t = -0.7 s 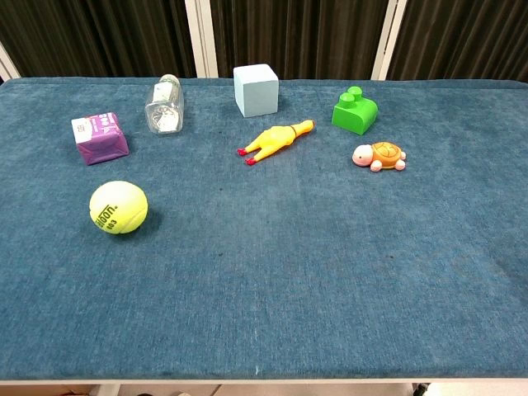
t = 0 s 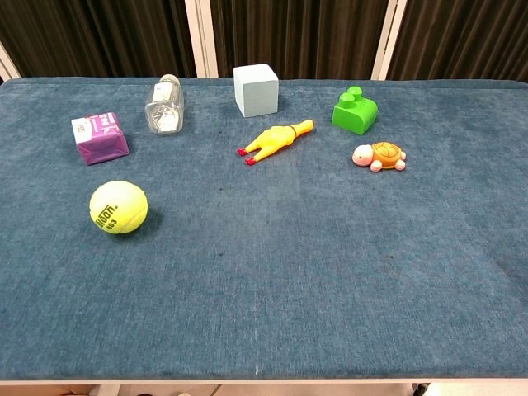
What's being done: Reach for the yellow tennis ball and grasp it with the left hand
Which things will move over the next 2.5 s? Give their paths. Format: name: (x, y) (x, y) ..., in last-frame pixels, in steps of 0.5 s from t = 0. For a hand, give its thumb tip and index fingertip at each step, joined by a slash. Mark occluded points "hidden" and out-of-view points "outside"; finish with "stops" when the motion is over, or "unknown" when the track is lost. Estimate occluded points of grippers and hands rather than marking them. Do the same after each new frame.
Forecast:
left robot hand: outside (0, 219)/(24, 139) (29, 224)/(58, 143) (75, 232)/(108, 155) (104, 236)/(130, 176) (123, 237)/(143, 194)

